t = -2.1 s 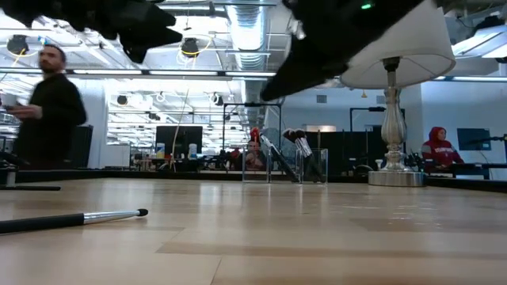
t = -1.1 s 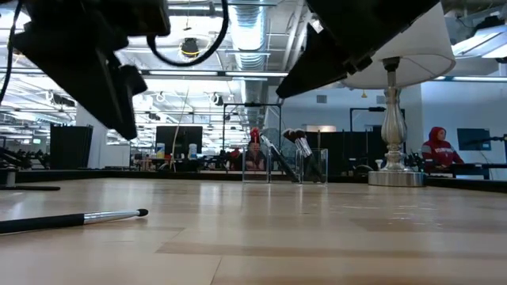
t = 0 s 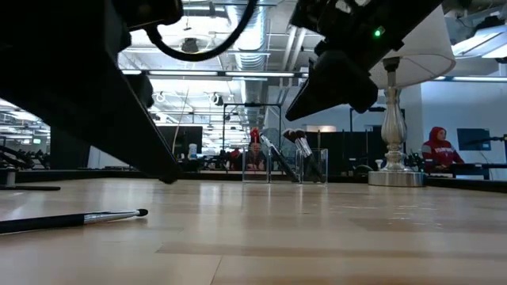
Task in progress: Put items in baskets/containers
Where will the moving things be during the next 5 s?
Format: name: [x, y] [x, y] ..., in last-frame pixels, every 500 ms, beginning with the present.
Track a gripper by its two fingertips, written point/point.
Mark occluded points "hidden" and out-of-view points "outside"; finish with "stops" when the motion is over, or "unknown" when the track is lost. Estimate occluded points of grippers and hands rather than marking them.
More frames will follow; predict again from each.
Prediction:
black makeup brush with rounded tip: [59, 222] [59, 222] [59, 222] [63, 214] [82, 175] [100, 136] [123, 98] [162, 66] [194, 48] [225, 99] [243, 193]
robot's left gripper: [176, 171]/[165, 164] [138, 206]/[139, 209] [103, 234]/[102, 239] [79, 243]/[67, 253] [62, 243]/[61, 244] [108, 153]/[107, 153] [158, 60]/[158, 60] [177, 6]/[177, 5] outside outside [226, 1]/[226, 1]
robot's right gripper: [289, 118]/[289, 115] [292, 123]/[292, 119] [293, 125]/[293, 121] [294, 125]/[294, 122] [295, 126]/[295, 123] [295, 126]/[295, 123] [286, 123]/[286, 119] [246, 84]/[243, 85] [226, 45]/[225, 48] [317, 13]/[315, 16] [315, 76]/[315, 77]

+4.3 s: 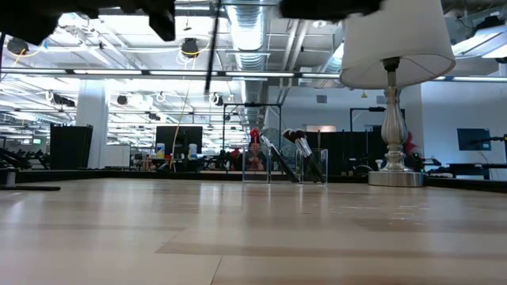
black makeup brush with rounded tip: [214, 36] [242, 193] [245, 194] [245, 194] [245, 194] [245, 194] [244, 195] [241, 135] [218, 40] [210, 24] [210, 24]
robot's left gripper: outside outside [244, 81]/[244, 78] [246, 145]/[242, 143] [238, 162]/[234, 161] [254, 197]/[250, 198] [250, 209]/[250, 209] [265, 137]/[265, 137] [229, 13]/[228, 12] [216, 1]/[215, 0] outside
robot's right gripper: [276, 13]/[275, 16] [321, 53]/[320, 54] [314, 70]/[314, 71] [333, 80]/[332, 81] [345, 89]/[344, 90] [348, 91]/[347, 92] [348, 92]/[347, 93] [350, 97]/[349, 98] [318, 69]/[318, 70] outside/[265, 2] outside

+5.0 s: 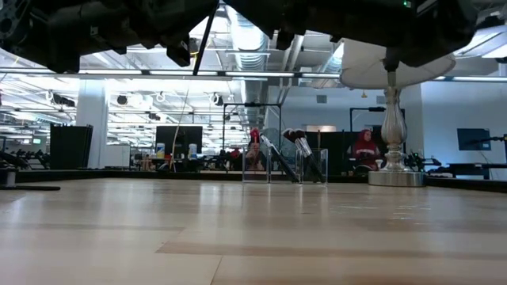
black makeup brush with rounded tip: [210, 24] [210, 25] [210, 26] [212, 34] [221, 63] [255, 93] [276, 119] [282, 134] [285, 148] [280, 158] [280, 159]
robot's left gripper: outside [215, 1]/[215, 0] [215, 2]/[215, 1] [216, 7]/[215, 6] [216, 43]/[210, 33] [170, 60]/[165, 49] [167, 62]/[163, 52] [167, 62]/[163, 52] [167, 64]/[164, 54] [164, 71]/[156, 60] [114, 128]/[106, 125]
robot's right gripper: outside outside outside outside [215, 27]/[215, 28] [247, 67]/[248, 67] [269, 106]/[270, 106] [273, 118]/[275, 118] [278, 126]/[282, 127] [270, 127]/[274, 129] [284, 84]/[286, 87]

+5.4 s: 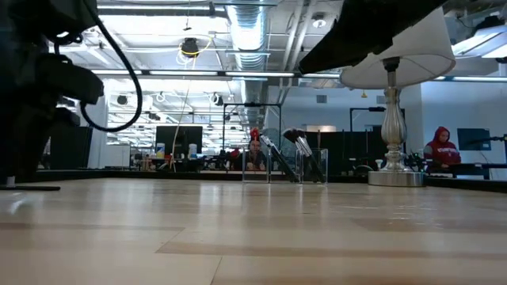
black makeup brush with fine tip: [24, 188] [24, 188] [23, 188] [40, 172] [69, 147] [98, 122] [132, 85] [146, 68] [148, 64] [150, 61] [182, 57]
robot's left gripper: [28, 176]/[11, 175] outside outside outside [19, 176]/[18, 176] [92, 127]/[91, 126] [140, 72]/[139, 70] [150, 62]/[149, 60] [152, 58]/[151, 56] [151, 60]/[151, 58] [152, 63]/[151, 61]
robot's right gripper: [302, 70]/[301, 73] [313, 59]/[311, 65] [332, 41]/[330, 50] [340, 40]/[337, 48] [336, 45]/[334, 52] [311, 36]/[309, 41] [214, 28]/[214, 19] [181, 78]/[176, 59] [173, 52]/[167, 28] [178, 74]/[169, 38] [177, 66]/[174, 55]

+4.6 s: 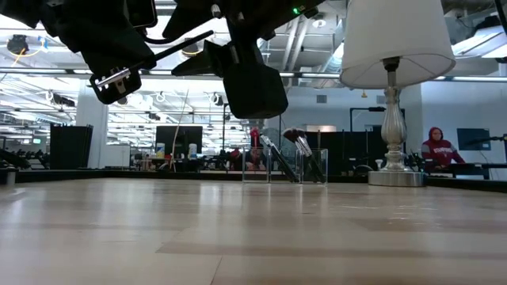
black makeup brush with fine tip: [151, 60] [190, 56] [229, 52] [268, 48] [293, 26] [284, 28] [269, 25] [264, 25] [261, 47] [259, 66] [254, 81]
robot's left gripper: [151, 61]/[151, 59] [151, 62]/[150, 60] [155, 42]/[152, 37] outside outside [255, 2]/outside outside outside [254, 7]/[254, 7] [255, 27]/[255, 26] [254, 47]/[254, 47]
robot's right gripper: [178, 72]/[169, 39] [177, 65]/[175, 57] [185, 60]/[184, 58] [252, 50]/[252, 50] [301, 29]/[301, 29] [276, 28]/[276, 29] [259, 27]/[259, 29] [257, 29]/[257, 31] [254, 42]/[254, 47] [247, 35]/[248, 41] [227, 57]/[228, 61]

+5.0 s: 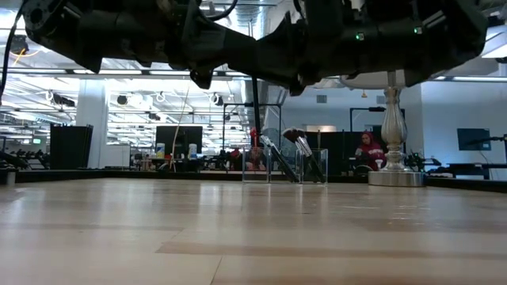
black makeup brush with fine tip: [254, 81] [251, 83] [253, 83] [249, 83] [261, 82] [297, 100] [291, 112] [284, 124] [280, 136] [280, 149] [280, 159]
robot's left gripper: [254, 47]/[254, 47] [250, 53]/[249, 53] [249, 58]/[247, 54] [220, 70]/[218, 59] [182, 85]/[182, 77] [175, 107]/[177, 99] [193, 106]/[196, 98] [196, 102]/[199, 94] [200, 103]/[204, 96] stops
robot's right gripper: [227, 57]/[228, 61] [229, 63]/[229, 64] [229, 63]/[230, 64] [227, 62]/[227, 62] [241, 58]/[241, 59] [286, 88]/[286, 88] [267, 94]/[267, 94] [266, 114]/[266, 115] [271, 126]/[273, 127] [273, 131]/[274, 131] [275, 100]/[275, 100]

